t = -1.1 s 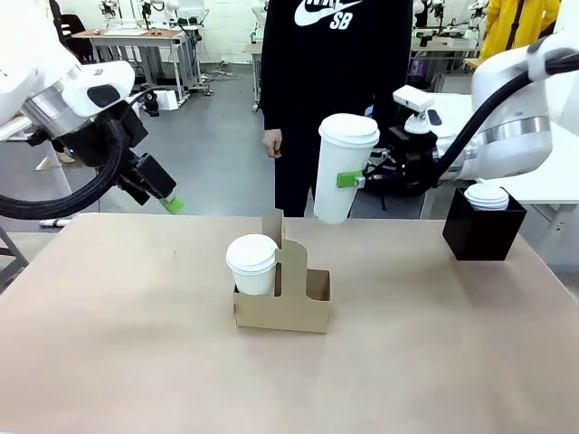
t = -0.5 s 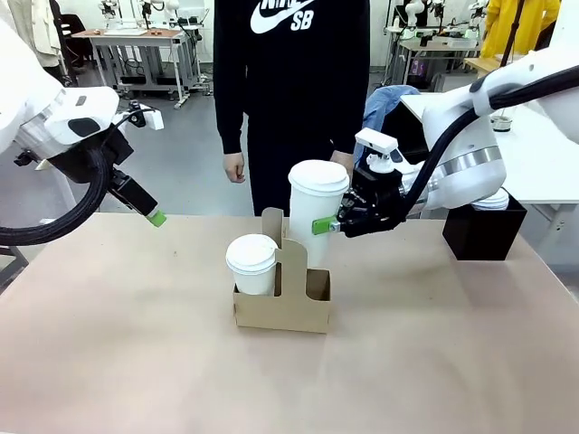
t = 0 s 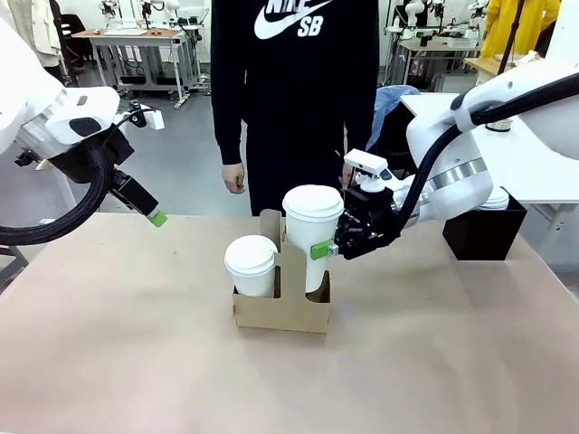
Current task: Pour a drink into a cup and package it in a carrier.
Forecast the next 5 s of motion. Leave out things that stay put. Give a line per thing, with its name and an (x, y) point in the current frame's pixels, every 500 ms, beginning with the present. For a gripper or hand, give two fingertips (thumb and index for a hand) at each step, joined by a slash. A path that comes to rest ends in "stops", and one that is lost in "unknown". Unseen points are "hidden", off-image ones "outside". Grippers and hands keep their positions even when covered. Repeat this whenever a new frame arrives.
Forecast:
white lidded paper cup: (310, 240) (311, 256) (313, 271) (312, 283) (314, 288) stops
right gripper: (311, 252)/(302, 230) (311, 270)/(301, 246) (312, 287)/(302, 261) (311, 299)/(301, 272) (315, 304)/(302, 272) (333, 298)/(317, 265) (354, 289)/(336, 258) (413, 268)/(410, 243) (439, 255)/(448, 235) (440, 252)/(454, 234) (441, 251)/(456, 233)
hand on the left: (241, 188)/(238, 193) (261, 198)/(258, 204) (257, 212)/(254, 218) (241, 221)/(236, 228) (241, 222)/(236, 229) (257, 219)/(251, 226) (274, 215)/(269, 222) (274, 216)/(269, 222) (274, 216)/(269, 222) (273, 215)/(267, 221) (276, 209)/(267, 218)
hand on the right: (345, 186)/(350, 192) outside (367, 207)/(373, 214) (353, 211)/(360, 218) (356, 216)/(363, 223) (368, 217)/(375, 223) (383, 218)/(389, 223) (381, 219)/(387, 225) stops

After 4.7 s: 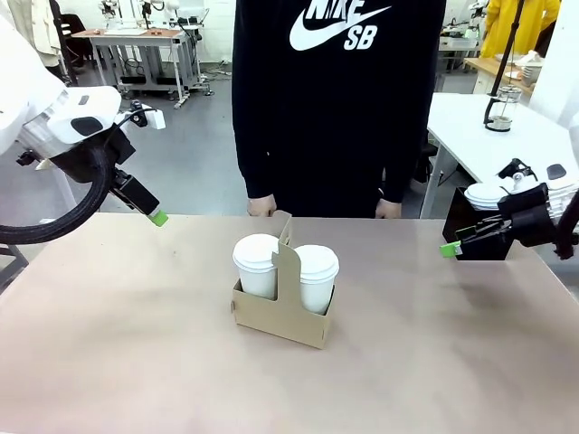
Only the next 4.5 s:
white lidded paper cup: (314, 289) (314, 289) (315, 290) (330, 240) (382, 158) (441, 121) (511, 118) hidden hidden hidden
white lidded paper cup: (259, 276) (259, 276) (260, 275) (279, 234) (363, 165) (440, 128) (479, 120) (508, 118) stops
brown cardboard cup carrier: (283, 288) (283, 288) (284, 288) (303, 244) (374, 166) (434, 129) (494, 120) (519, 117) stops
hand on the left: (272, 214)/(266, 220) (279, 206)/(267, 216) (289, 227)/(275, 234) (313, 190)/(305, 195) (384, 121)/(378, 128) (450, 91)/(441, 99) (520, 80)/(514, 87) (546, 84)/(537, 89) (551, 80)/(543, 85) (394, 178)/(385, 183)
hand on the right: (377, 219)/(384, 224) (378, 217)/(385, 221) (372, 206)/(378, 209) (358, 187)/(363, 190) (343, 163)/(346, 165) outside outside outside outside outside

